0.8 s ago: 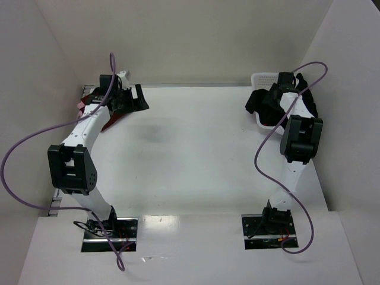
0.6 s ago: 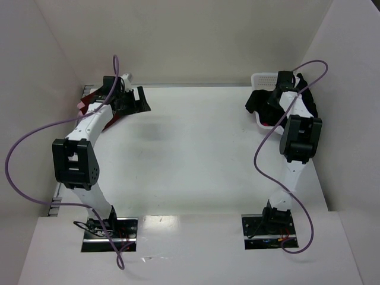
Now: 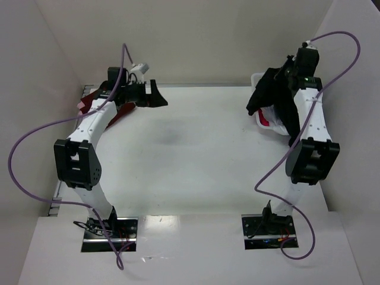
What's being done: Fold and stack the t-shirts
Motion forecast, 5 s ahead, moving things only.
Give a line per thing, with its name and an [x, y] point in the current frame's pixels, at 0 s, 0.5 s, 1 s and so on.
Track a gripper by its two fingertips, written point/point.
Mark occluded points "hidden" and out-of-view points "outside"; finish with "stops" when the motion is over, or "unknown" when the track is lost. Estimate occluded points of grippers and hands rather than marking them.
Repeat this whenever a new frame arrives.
black t-shirt: [278, 98] [221, 94] [198, 101] [157, 103] [186, 132] [186, 103] [186, 99] [177, 116] [162, 130] [171, 136] [180, 142]
robot's left gripper: [155, 103]/[168, 104] [206, 105]/[214, 115] [190, 99]/[190, 99] [130, 85]/[130, 85] [169, 130]/[169, 130] [157, 110]/[157, 110] [137, 84]/[137, 84] [131, 106]/[131, 106] [99, 94]/[99, 94] [184, 88]/[197, 90] [156, 66]/[175, 68]
robot's right gripper: [275, 74]/[275, 74] [230, 58]/[230, 58] [222, 79]/[222, 79] [231, 56]/[231, 56] [224, 66]/[224, 66] [220, 70]/[220, 70] [230, 45]/[230, 45] [231, 89]/[231, 89] [235, 96]/[235, 96] [222, 133]/[233, 139] [224, 102]/[242, 108]

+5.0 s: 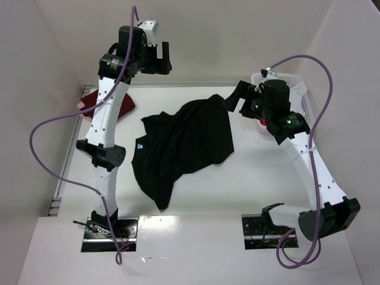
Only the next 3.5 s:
robot's left gripper: [150, 65]/[171, 67] [107, 114]/[131, 116] [131, 151]/[149, 151] [138, 171]/[154, 163] [142, 187]/[158, 176] [148, 183]/[165, 174] [137, 157]/[155, 146] [130, 134]/[147, 127]
robot's right gripper: [224, 102]/[242, 107] [226, 97]/[244, 103] [222, 136]/[239, 140] [216, 146]/[233, 148] [205, 153]/[221, 154] [205, 152]/[221, 152] [201, 128]/[218, 129] [213, 101]/[230, 106]

